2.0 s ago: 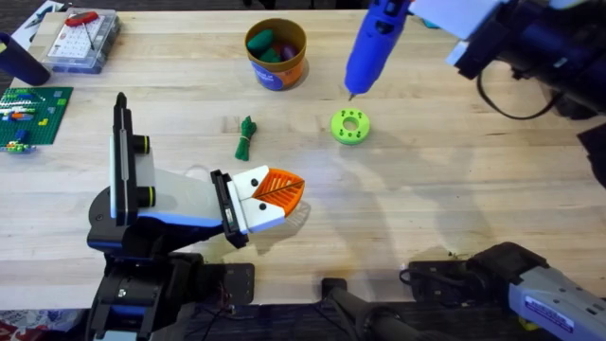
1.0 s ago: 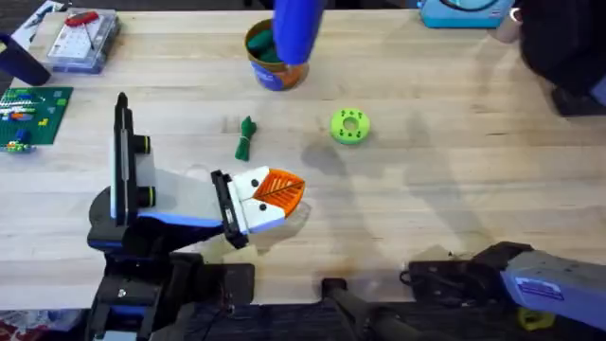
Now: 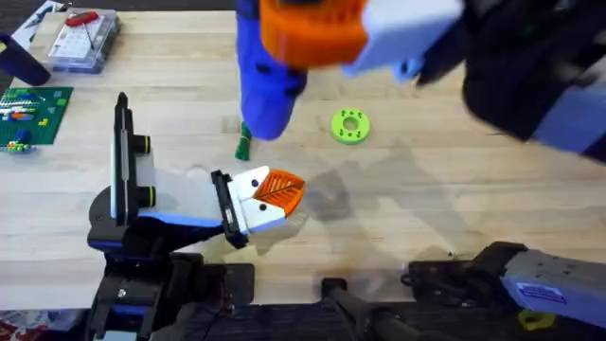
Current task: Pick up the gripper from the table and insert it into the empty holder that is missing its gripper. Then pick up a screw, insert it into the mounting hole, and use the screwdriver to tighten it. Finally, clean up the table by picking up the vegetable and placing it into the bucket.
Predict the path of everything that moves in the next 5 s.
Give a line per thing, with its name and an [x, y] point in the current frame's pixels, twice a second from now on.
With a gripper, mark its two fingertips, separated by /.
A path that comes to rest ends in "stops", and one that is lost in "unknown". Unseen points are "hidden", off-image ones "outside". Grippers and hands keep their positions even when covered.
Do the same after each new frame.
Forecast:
blue electric screwdriver: [273, 44] [264, 64] [256, 85] [246, 93] [235, 93] [233, 96] [233, 101] stops
right gripper: [256, 5]/[265, 42] [238, 27]/[254, 71] [221, 50]/[243, 100] [207, 59]/[231, 110] [195, 60]/[218, 107] [194, 65]/[215, 111] [196, 73]/[216, 116] stops

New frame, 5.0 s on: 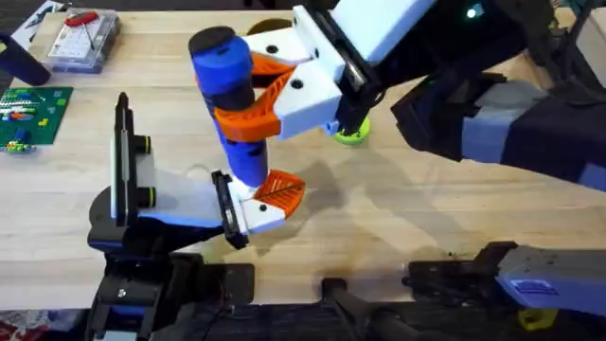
blue electric screwdriver: [233, 104] [251, 72] [268, 40] [296, 18] [368, 36] [423, 60] [426, 87] [420, 102] stops
left gripper: [304, 181]/[305, 185] [304, 181]/[305, 184] [304, 180]/[305, 184] [304, 180]/[305, 184] [304, 180]/[305, 184] [303, 178]/[304, 182] [298, 169]/[299, 172] [296, 164]/[299, 170] [277, 141]/[309, 182] [268, 128]/[295, 159] [265, 114]/[271, 136]
right gripper: [197, 76]/[216, 117] outside outside outside [386, 11]/[367, 38] [403, 36]/[389, 58] [404, 70]/[394, 87] [398, 90]/[388, 110] [408, 67]/[395, 100] [428, 41]/[410, 75] [441, 59]/[412, 96]

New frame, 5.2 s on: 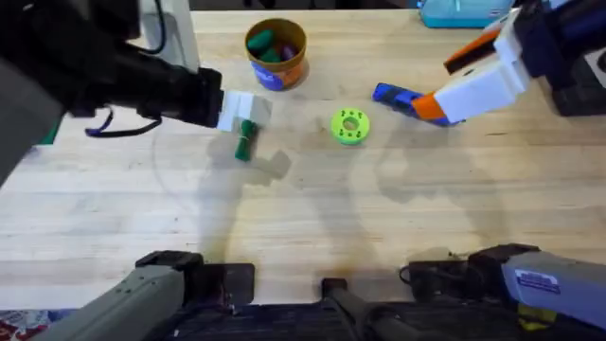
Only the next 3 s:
left gripper: [264, 108]/[261, 127] [259, 116]/[257, 135] [259, 117]/[257, 137] [259, 117]/[257, 137] [257, 118]/[255, 138] [247, 122]/[244, 145] [248, 123]/[245, 148]
right gripper: [446, 66]/[413, 105] [440, 80]/[410, 115] [439, 83]/[410, 117] [439, 83]/[410, 117] [441, 82]/[408, 117] [455, 87]/[415, 125] [466, 91]/[418, 127]

